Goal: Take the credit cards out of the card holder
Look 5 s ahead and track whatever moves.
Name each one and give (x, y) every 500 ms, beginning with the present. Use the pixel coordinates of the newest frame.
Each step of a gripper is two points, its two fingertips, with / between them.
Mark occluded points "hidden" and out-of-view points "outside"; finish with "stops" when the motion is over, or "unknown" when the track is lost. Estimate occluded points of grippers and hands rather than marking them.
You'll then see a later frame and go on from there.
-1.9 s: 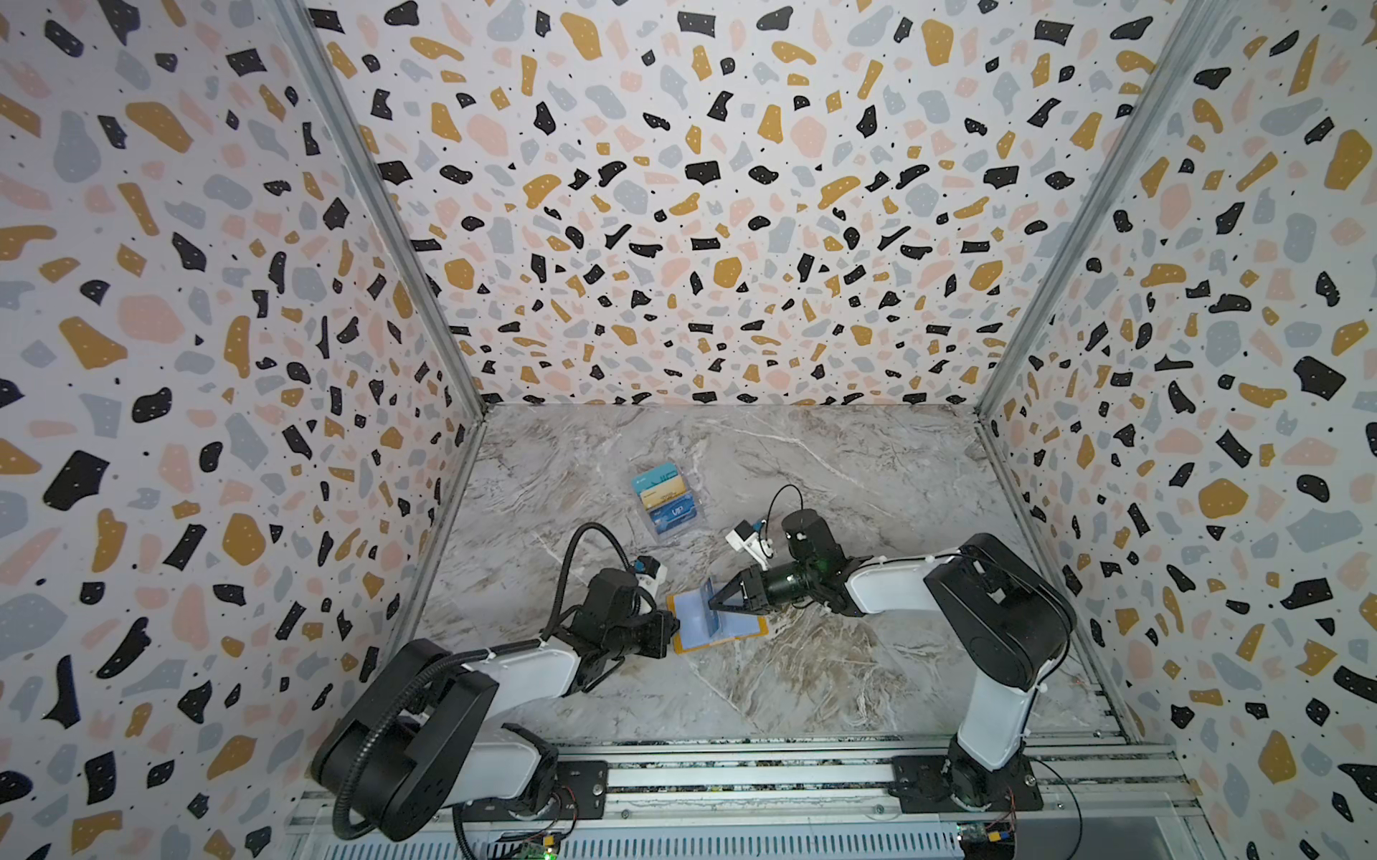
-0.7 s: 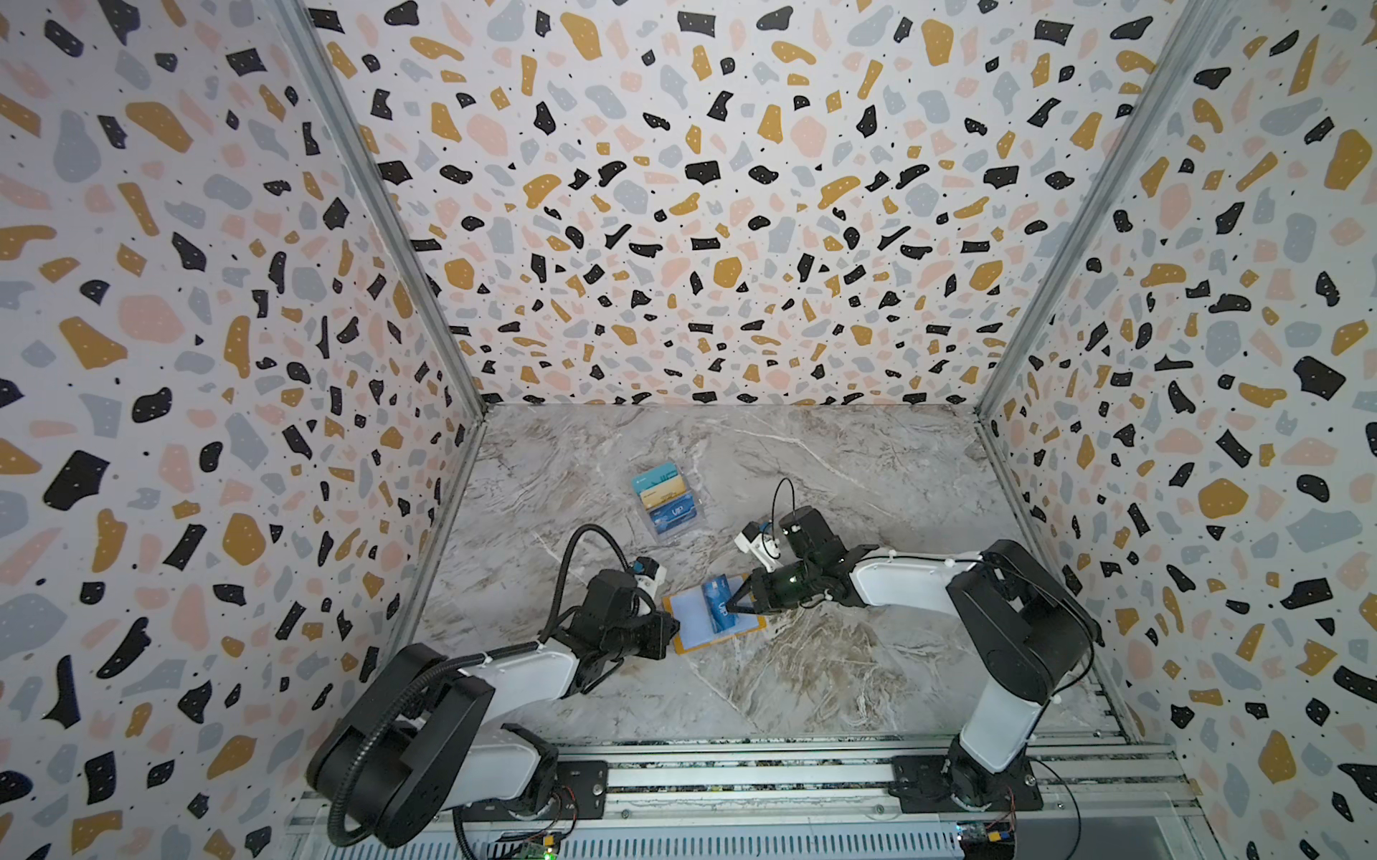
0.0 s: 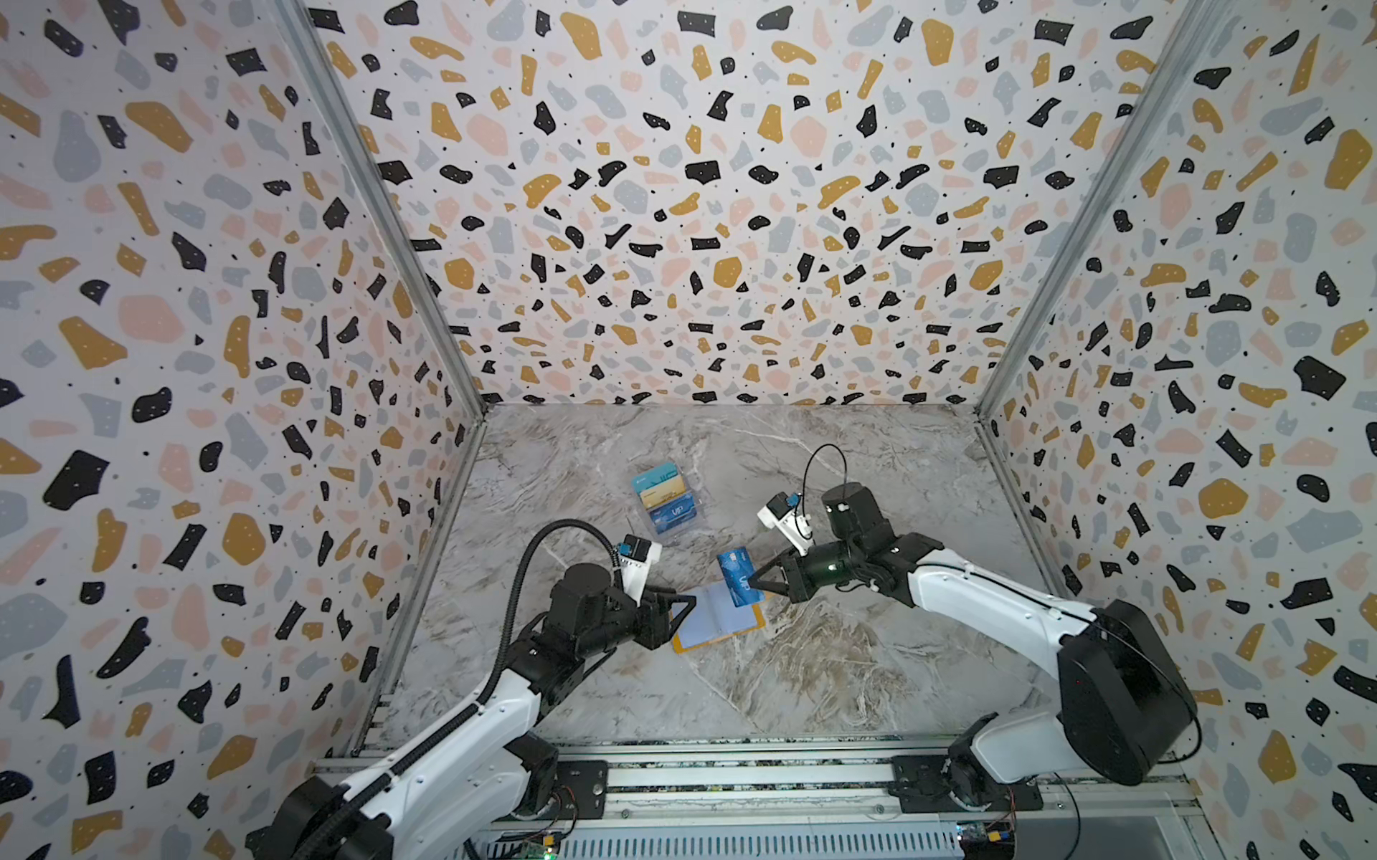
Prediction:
blue VIP credit card: (738, 574) (740, 596) (737, 610) (734, 611) (730, 592) (720, 550) (708, 538) (703, 536) (702, 539) (707, 536) (730, 534)
robot's left gripper: (675, 594)/(694, 602) (704, 581)/(717, 595) (716, 591)/(723, 601) (721, 598)/(721, 599) (716, 579)/(716, 579) (695, 543)/(695, 543) (680, 532)/(680, 532) (675, 534)/(675, 534) (674, 537)/(674, 537) (673, 538)/(676, 543) (680, 532)/(696, 540)
robot's right gripper: (750, 581)/(750, 581) (754, 602)/(754, 602) (749, 614)/(749, 614) (746, 614)/(746, 612) (762, 590)/(767, 571) (760, 581)/(768, 564) (732, 577)/(734, 566) (724, 562)/(724, 555) (719, 556)/(718, 554) (720, 554)/(720, 554) (753, 548)/(753, 547)

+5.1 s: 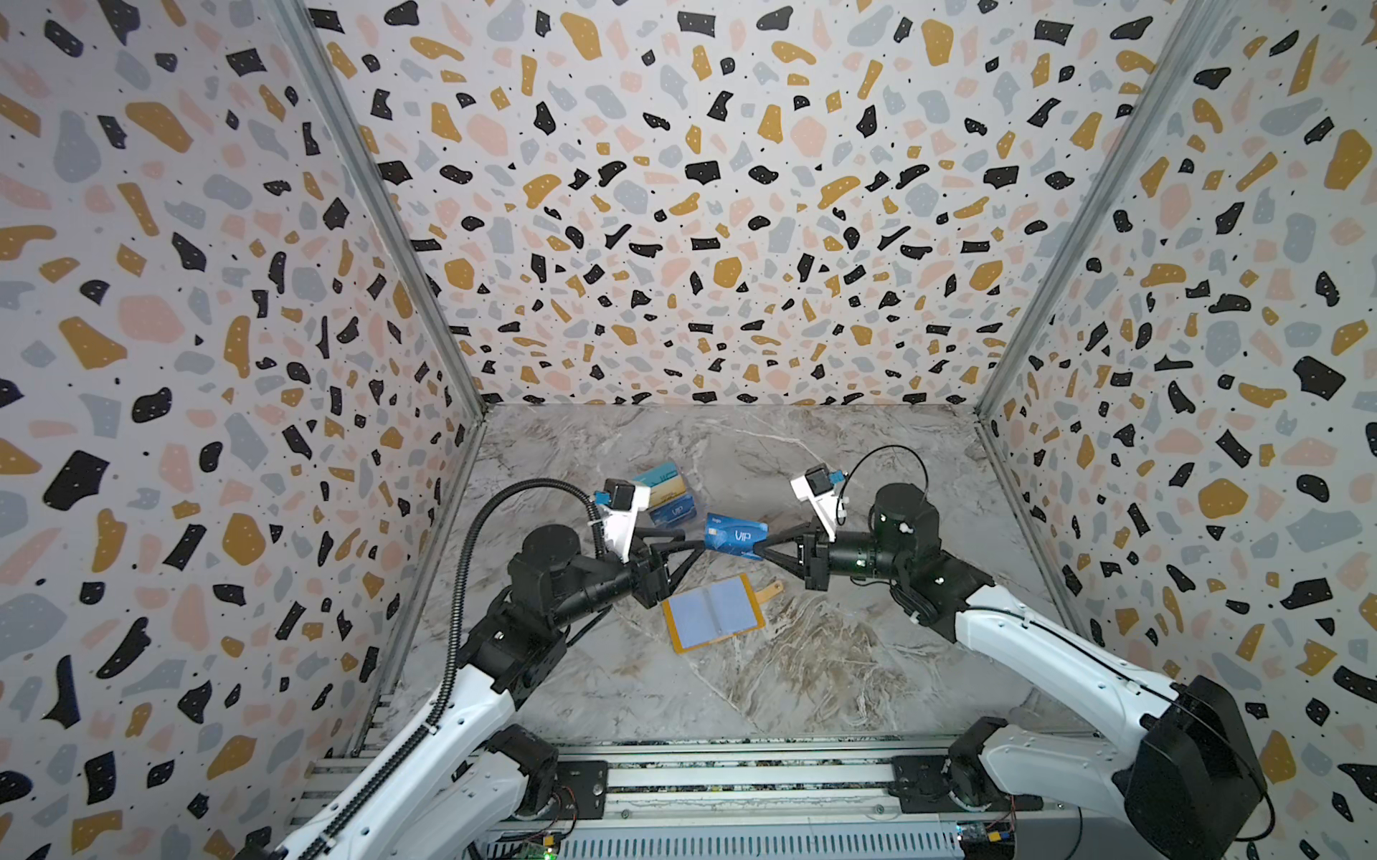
blue VIP credit card: (736, 533) (734, 598) (726, 608) (718, 619) (714, 621) (713, 618) (709, 605) (695, 558) (682, 515) (675, 494) (674, 487)
robot's left gripper: (684, 533)/(701, 544) (701, 560)/(714, 579) (704, 593)/(712, 609) (707, 598)/(713, 612) (709, 603)/(712, 610) (711, 606)/(713, 611) (714, 603)/(714, 603) (703, 560)/(703, 560) (677, 500)/(677, 500) (674, 484)/(674, 484) (674, 482)/(674, 482)
robot's right gripper: (754, 549)/(754, 549) (754, 602)/(754, 602) (743, 617)/(743, 617) (739, 622)/(739, 622) (737, 619)/(737, 618) (734, 615)/(734, 615) (738, 608)/(738, 603) (773, 602)/(781, 565) (811, 558)/(852, 534) (828, 546)/(875, 529) (828, 547)/(876, 530)

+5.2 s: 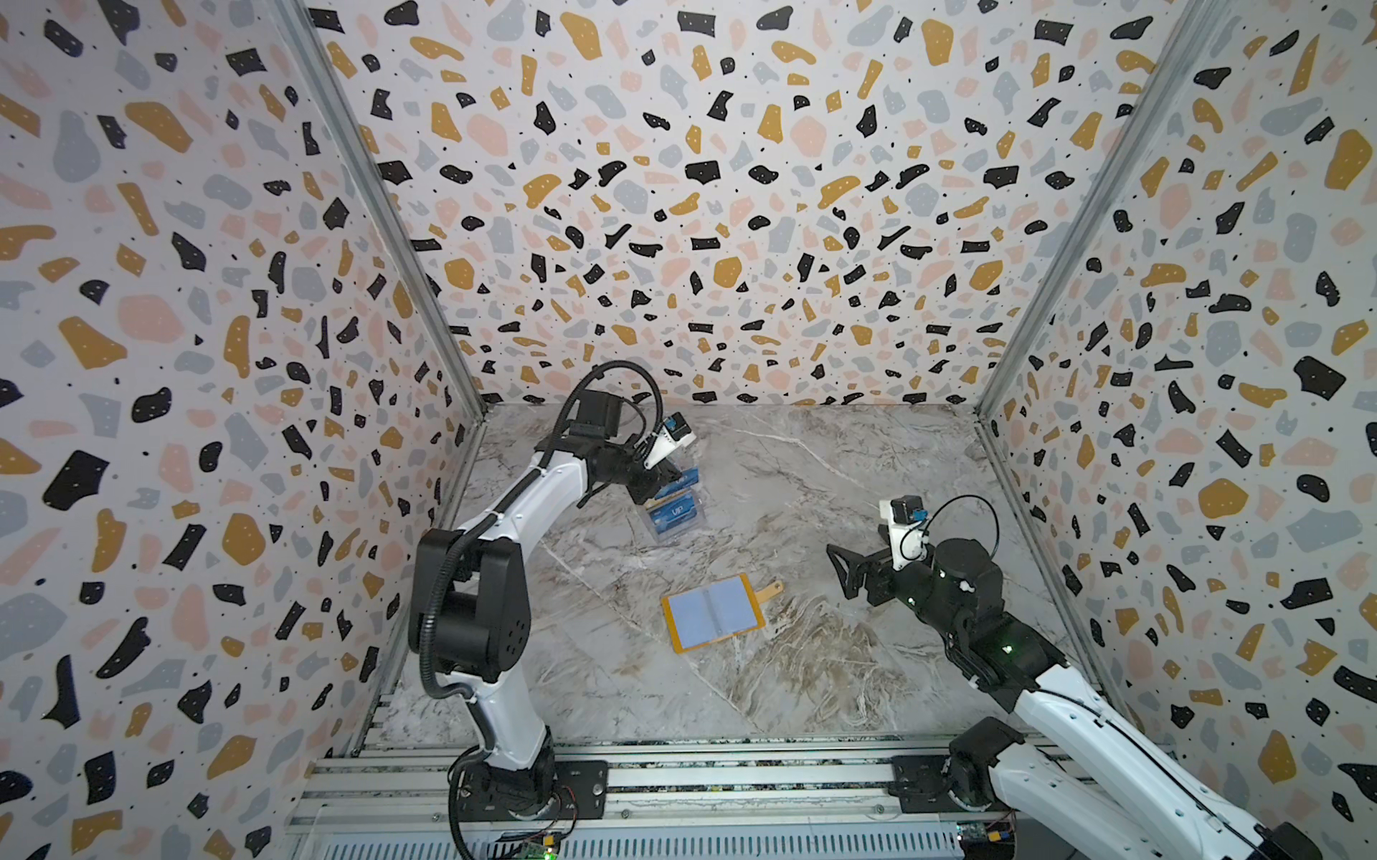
blue VIP credit card: (673, 484) (676, 499) (674, 505) stops
robot's left gripper: (680, 476)/(680, 476) (681, 490)/(681, 490) (680, 494)/(680, 494) (679, 501)/(679, 501) (682, 501)/(682, 501) (673, 499)/(673, 499) (672, 495)/(672, 495) (673, 499)/(673, 499) stops

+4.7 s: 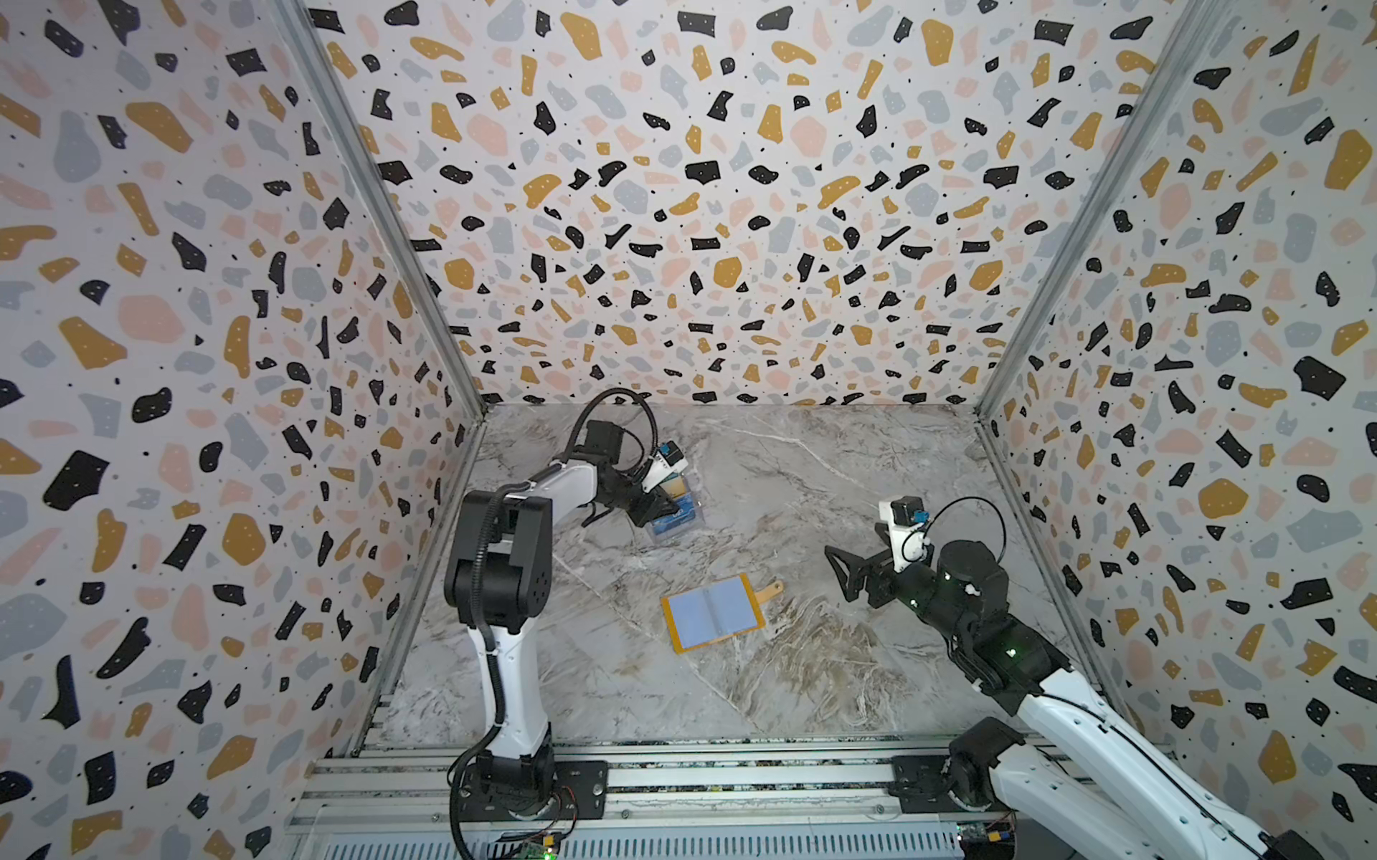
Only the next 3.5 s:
robot's left gripper: (676, 507)/(678, 510) (672, 490)/(678, 498) (628, 462)/(643, 472) (547, 519)/(584, 524) (530, 539)/(573, 537) (527, 547)/(577, 542) stops
robot's right gripper: (828, 550)/(874, 530) (829, 548)/(875, 528) (835, 525)/(887, 512) (890, 506)/(947, 509) (922, 523)/(977, 534) (913, 519)/(967, 527) stops

